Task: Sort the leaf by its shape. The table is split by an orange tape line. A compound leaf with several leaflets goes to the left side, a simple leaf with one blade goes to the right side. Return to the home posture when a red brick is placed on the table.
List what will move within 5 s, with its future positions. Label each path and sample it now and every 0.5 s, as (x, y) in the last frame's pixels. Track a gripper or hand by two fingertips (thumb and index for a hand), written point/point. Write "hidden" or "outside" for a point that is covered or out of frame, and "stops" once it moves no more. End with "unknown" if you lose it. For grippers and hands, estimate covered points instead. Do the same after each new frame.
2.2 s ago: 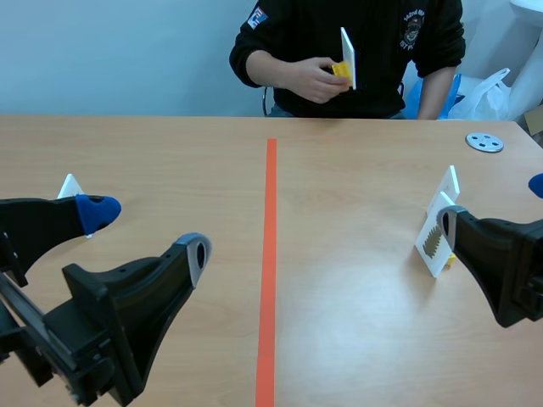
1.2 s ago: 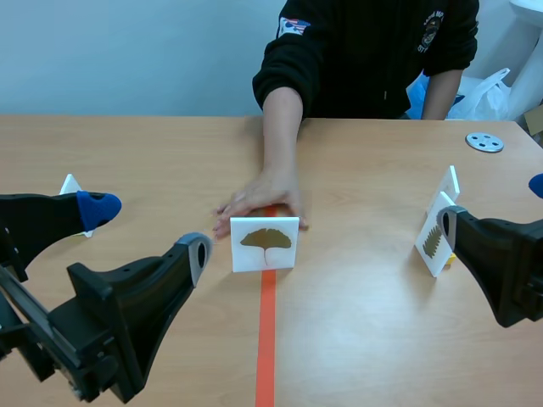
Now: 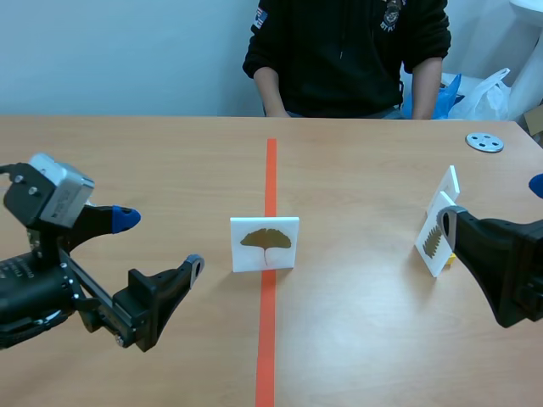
white ginkgo leaf card on yellow brick: (265, 244) (265, 244) (265, 244) (265, 244) (265, 245) (265, 245) (268, 251) (247, 236) (163, 207) (76, 218) (69, 247)
hand on the right: outside outside outside outside outside (429, 98)/(440, 98) outside (431, 111)/(439, 116) (476, 122)/(488, 123) outside outside
robot's left gripper: (141, 223)/(198, 258) (184, 226)/(230, 266) (242, 211)/(282, 255) (268, 213)/(308, 257) (256, 233)/(294, 275) (273, 239)/(296, 263) (278, 252)/(281, 255) (268, 233)/(268, 233) (179, 209)/(180, 209) (90, 211)/(91, 211) (78, 241)/(79, 241)
robot's right gripper: (449, 214)/(533, 185) (449, 214)/(533, 185) (449, 214)/(533, 185) (449, 211)/(533, 184) (449, 211)/(533, 184) (449, 208)/(532, 183) (449, 207)/(532, 182) (449, 207)/(532, 182) (449, 206)/(533, 181) (449, 196)/(533, 172) (449, 196)/(533, 172)

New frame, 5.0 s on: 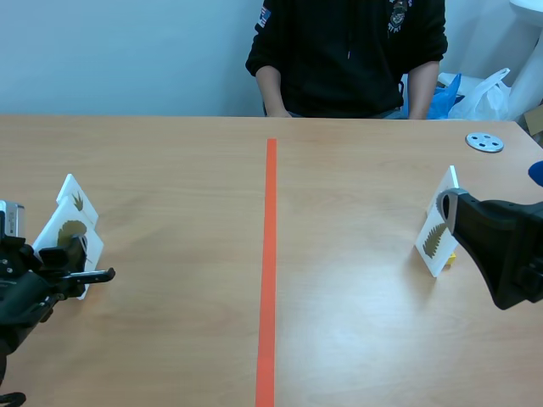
red and green brick flower: hidden hidden hidden hidden hidden hidden hidden (318, 155) (267, 242) stops
hand on the left: outside outside outside outside outside outside outside (320, 161)/(303, 180) (290, 254)/(241, 248) (305, 159)/(243, 176) outside
robot's left gripper: (78, 241)/(79, 241) (75, 234)/(76, 234) (58, 236)/(82, 231) (46, 159)/(74, 157) (73, 148)/(145, 157) (106, 212)/(186, 233) (106, 210)/(185, 231) (106, 210)/(186, 232) (109, 214)/(188, 238) stops

